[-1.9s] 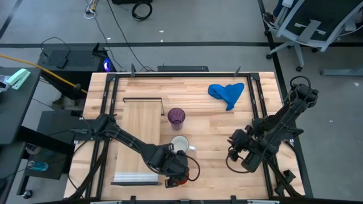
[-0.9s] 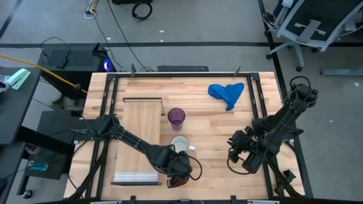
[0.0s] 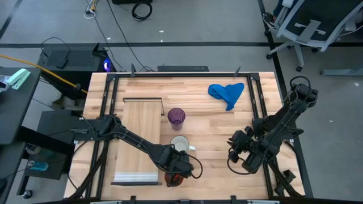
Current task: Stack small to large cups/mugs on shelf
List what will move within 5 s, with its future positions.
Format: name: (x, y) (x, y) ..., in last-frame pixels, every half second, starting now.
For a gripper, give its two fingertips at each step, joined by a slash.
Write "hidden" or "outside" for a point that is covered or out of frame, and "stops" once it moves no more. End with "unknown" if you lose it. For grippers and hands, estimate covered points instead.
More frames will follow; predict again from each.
orange patterned glass: (174, 177) (178, 182) (168, 170) (164, 161) (151, 155) (136, 158) (132, 159) stops
robot's left gripper: (174, 167)/(175, 167) (178, 172)/(178, 172) (167, 158)/(167, 158) (162, 146)/(162, 146) (147, 146)/(147, 146) (128, 151)/(128, 151) (128, 151)/(128, 151) (129, 152)/(129, 152) (130, 152)/(130, 152) (129, 153)/(130, 154) (127, 153)/(129, 156)

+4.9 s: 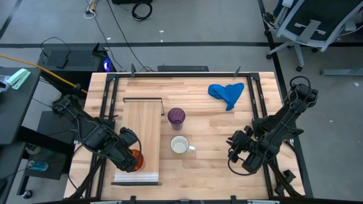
robot's left gripper: (128, 153)/(129, 155) (124, 150)/(128, 154) (125, 148)/(128, 152) (137, 125)/(139, 129) (158, 115)/(161, 118) (169, 124)/(171, 127) (170, 125)/(172, 127) (173, 128)/(175, 131) (175, 137)/(177, 140) (174, 136)/(176, 138) (174, 135)/(176, 137)
robot's right gripper: (227, 141)/(228, 139) (227, 142)/(228, 139) (227, 142)/(228, 139) (227, 141)/(228, 139) (227, 141)/(228, 139) (228, 135)/(230, 133) (232, 120)/(234, 117) (232, 129)/(232, 126) (232, 134)/(231, 131) stops

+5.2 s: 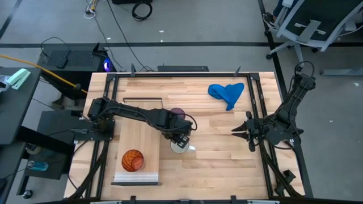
yellow and white mug: (180, 144) (181, 145) (182, 146) (186, 149) (197, 148) (185, 139) (174, 132) (163, 126) (149, 127) (138, 131) (137, 130)
robot's left gripper: (174, 136)/(176, 138) (174, 138)/(177, 140) (175, 140)/(177, 141) (180, 142)/(180, 143) (191, 139)/(192, 139) (174, 131)/(175, 131) (169, 123)/(170, 124) (161, 118)/(161, 118) (136, 124)/(136, 124) (128, 127)/(129, 128) (129, 125)/(129, 125)

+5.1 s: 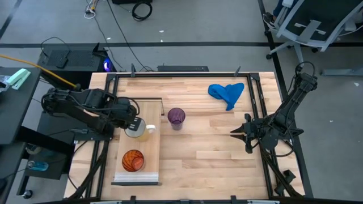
robot's left gripper: (129, 125)/(129, 125) (128, 128)/(128, 128) (126, 132)/(127, 132) (123, 131)/(125, 132) (122, 131)/(126, 131) (119, 129)/(123, 130) (117, 123)/(121, 123) (125, 106)/(128, 107) (137, 81)/(139, 82) (158, 68)/(159, 70) (174, 90)/(176, 91)

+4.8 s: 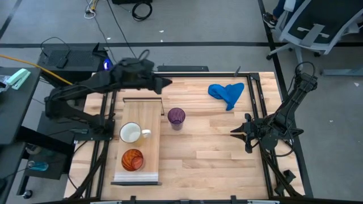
tall purple tumbler: (176, 118) (176, 118) (176, 118) (176, 118) (176, 118) (176, 118) (177, 118) (177, 118) (178, 118) (183, 118) (189, 117)
robot's left gripper: (170, 80)/(172, 81) (178, 101)/(179, 102) (176, 104)/(178, 105) (173, 108)/(175, 109) (175, 108)/(176, 110) (174, 107)/(175, 109) (173, 106)/(174, 108) (173, 108)/(175, 110) (173, 110)/(174, 111) (175, 110)/(175, 110) (183, 109)/(183, 109)

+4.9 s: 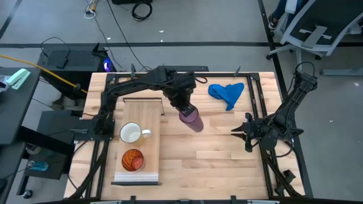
tall purple tumbler: (191, 118) (179, 109) (169, 93) (154, 96) (140, 102) (137, 106) (135, 108) stops
robot's left gripper: (185, 109)/(185, 109) (171, 102)/(171, 102) (156, 88)/(156, 88) (141, 92)/(141, 92) (127, 101)/(127, 101) (126, 102)/(126, 102) (123, 106)/(123, 106) stops

